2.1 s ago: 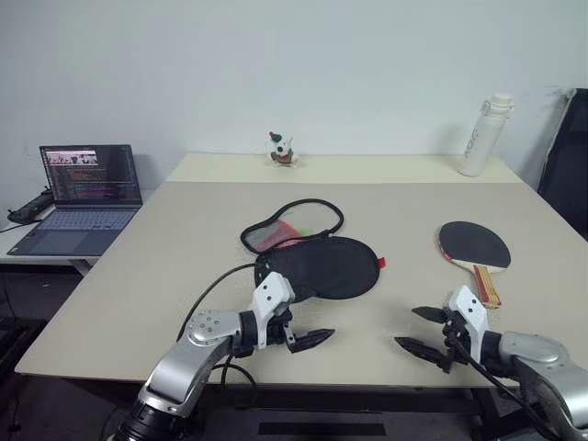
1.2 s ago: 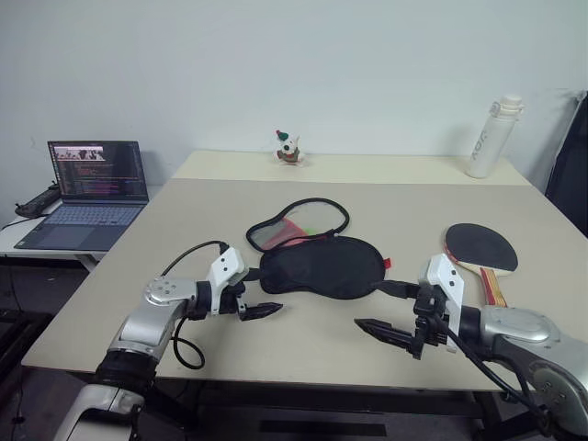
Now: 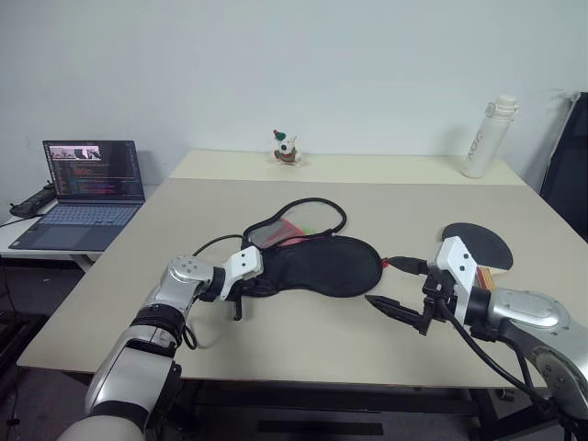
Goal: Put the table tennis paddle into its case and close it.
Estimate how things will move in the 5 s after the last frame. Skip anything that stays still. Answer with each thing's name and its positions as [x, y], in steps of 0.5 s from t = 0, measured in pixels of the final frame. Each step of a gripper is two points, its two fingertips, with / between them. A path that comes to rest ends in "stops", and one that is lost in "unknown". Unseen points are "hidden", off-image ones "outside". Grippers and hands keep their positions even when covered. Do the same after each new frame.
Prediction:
table tennis paddle: [478, 255] [483, 257] [475, 254] [473, 253] [466, 250] stops
black and red paddle case: [311, 251] [333, 250] [364, 251] [361, 252] [354, 250] [350, 249] [354, 260] [359, 260] [362, 255] [365, 255] [367, 255]
green ring zipper pull: [306, 234] [317, 235] [331, 235] [330, 236] [323, 235] stops
left gripper: [279, 290]/[273, 281] [318, 294]/[312, 286] [365, 294]/[360, 286] [327, 304]/[320, 286] [310, 299]/[306, 277] [300, 297]/[297, 274] [305, 307]/[301, 284] [307, 315]/[304, 290] [308, 316]/[305, 291] stops
right gripper: [364, 296]/[384, 260] [381, 293]/[402, 259] [394, 287]/[417, 258] [392, 281]/[422, 265] [361, 283]/[387, 261] [343, 282]/[360, 267] [375, 290]/[379, 286] [397, 288]/[400, 284] [412, 274]/[420, 267] [428, 261]/[443, 249] [445, 247]/[467, 231]

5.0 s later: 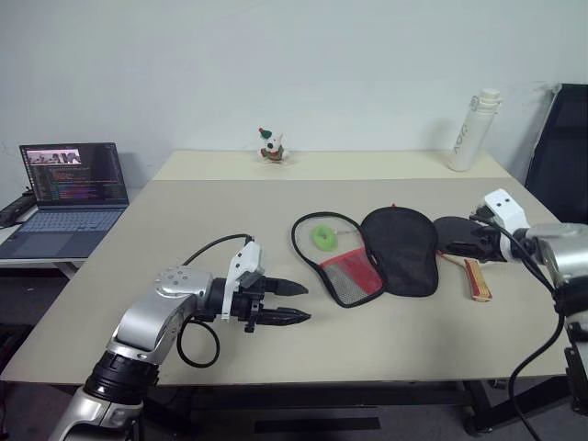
table tennis paddle: [466, 248] [462, 247] [457, 246] [439, 240] [407, 229] [390, 228] [390, 236] [390, 237] [392, 239] [397, 241] [402, 241]
black and red paddle case: [367, 255] [364, 255] [362, 255] [362, 254] [361, 254] [360, 254] [357, 254] [357, 254] [359, 254] [364, 255] [380, 249]
left gripper: [311, 316]/[309, 291] [318, 305]/[314, 280] [322, 296]/[318, 271] [319, 297]/[315, 272] [317, 300]/[313, 275] [316, 300]/[311, 276] [316, 290]/[311, 267] [315, 266]/[307, 246] [310, 267]/[303, 250] [293, 266]/[290, 262] [337, 246]/[334, 242]
right gripper: [445, 247]/[467, 231] [450, 256]/[470, 237] [447, 264]/[463, 254] [434, 262]/[443, 257] [406, 255]/[415, 252] [390, 256]/[399, 252] [390, 260]/[400, 256] [386, 259]/[400, 251] [371, 253]/[397, 229] [377, 252]/[402, 232] [396, 260]/[422, 239]

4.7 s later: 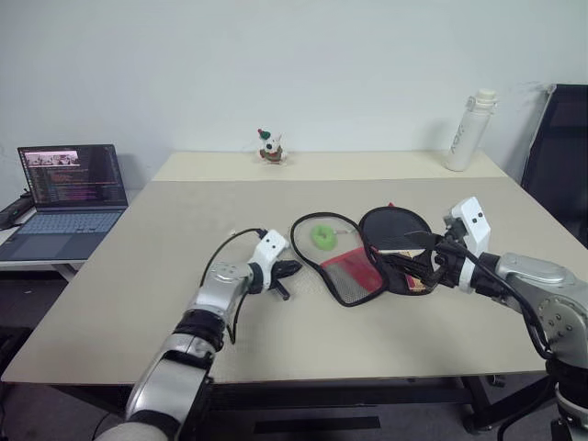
table tennis paddle: [398, 241] [405, 241] [403, 240] [399, 239] [394, 238] [381, 236] [368, 250] [355, 267] [345, 283] [348, 290] [350, 293]
black and red paddle case: [365, 255] [390, 245] [398, 244] [401, 246] [396, 246] [382, 244] [369, 258] [355, 277] [346, 295] [349, 304] [351, 308]
green ring zipper pull: [323, 237] hidden hidden [325, 236] [322, 237] [310, 239] [303, 242] [296, 247] [292, 251] [293, 255] [293, 257]
left gripper: [302, 266]/[300, 263] [360, 232]/[358, 228] [357, 230]/[355, 227] [339, 237]/[337, 233] [315, 242]/[314, 239] [310, 247]/[309, 244] [306, 270]/[305, 267] [301, 297]/[300, 294] [299, 320]/[298, 316] stops
right gripper: [379, 256]/[403, 235] [408, 262]/[435, 242] [415, 254]/[443, 242] [417, 243]/[446, 240] [409, 255]/[436, 253] [395, 257]/[406, 256] [381, 273]/[388, 272] [367, 293]/[373, 291] [358, 313]/[362, 309] [362, 321]/[366, 317] [364, 325]/[368, 320]

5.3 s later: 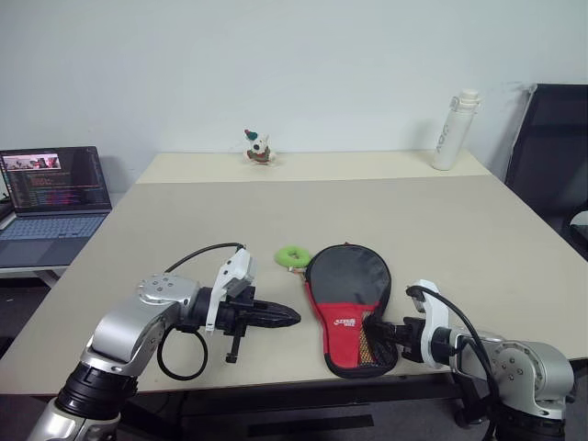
green ring zipper pull: [293, 257] [296, 257] [299, 256] [298, 257] [297, 257] [298, 257] [303, 241] [322, 228] hidden hidden hidden
left gripper: [301, 320]/[300, 316] [300, 322]/[299, 318] [296, 282]/[288, 270] [299, 274]/[289, 261] [301, 269]/[295, 261] [303, 264]/[300, 260] [307, 248]/[303, 244] [324, 233]/[320, 229] [341, 234]/[337, 231] [352, 242]/[349, 239] [363, 250]/[356, 242]
right gripper: [364, 326]/[368, 322] [383, 325]/[412, 314] [322, 286]/[345, 268] [319, 289]/[343, 271] [316, 288]/[340, 269] [314, 288]/[337, 270] [317, 297]/[337, 280] [322, 309]/[343, 293] [324, 320]/[347, 304] [324, 328]/[347, 312] [323, 333]/[346, 315]

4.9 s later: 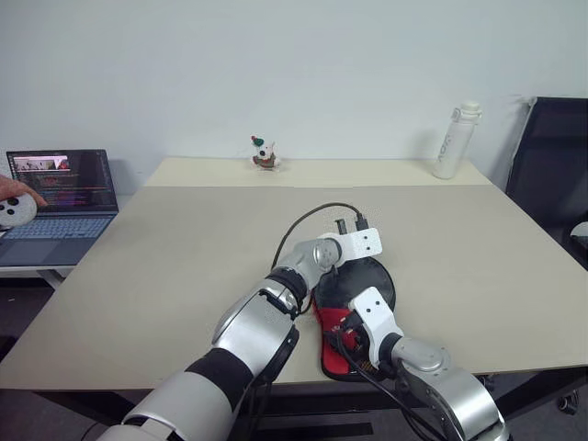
green ring zipper pull: hidden [362, 248] [358, 255] [363, 255] [361, 255] [361, 254] [361, 253] [357, 248] [372, 239] [397, 253] [420, 270]
left gripper: [362, 250]/[359, 246] [354, 245]/[335, 226] [313, 230]/[291, 221] [333, 278]/[319, 255] [348, 303]/[332, 274] [352, 308]/[337, 276] [351, 311]/[338, 278] [351, 312]/[338, 278] [353, 312]/[340, 279] [355, 313]/[342, 281] [357, 315]/[344, 282]
right gripper: [324, 333]/[347, 316] [322, 333]/[344, 313] [334, 332]/[360, 309] [368, 303]/[390, 279] [372, 270]/[397, 248] [355, 260]/[374, 239] [352, 261]/[362, 243] [355, 254]/[358, 246] [367, 240]/[369, 234] [393, 256]/[397, 251] [421, 276]/[424, 271]

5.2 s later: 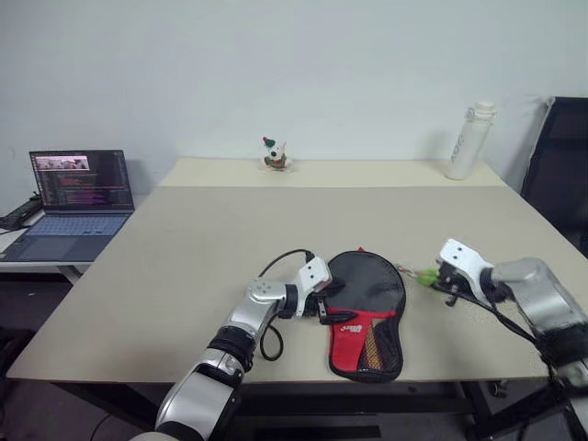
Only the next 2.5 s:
table tennis paddle: [365, 300] [371, 302] [374, 304] [376, 304] [374, 303] [360, 300]
black and red paddle case: [365, 314] [371, 316] [374, 318] [376, 319] [374, 318] [361, 314]
green ring zipper pull: [430, 277] [440, 330] [434, 391] [416, 431] [386, 425] [366, 406]
left gripper: [358, 315]/[345, 283] [364, 316]/[352, 283] [368, 318]/[355, 285] [371, 318]/[358, 285] [369, 317]/[356, 283] [329, 300]/[319, 266]
right gripper: [432, 284]/[435, 278] [438, 341]/[443, 332] [437, 402]/[444, 390] [423, 437]/[431, 429] [403, 411]/[410, 398] [398, 284]/[405, 264]

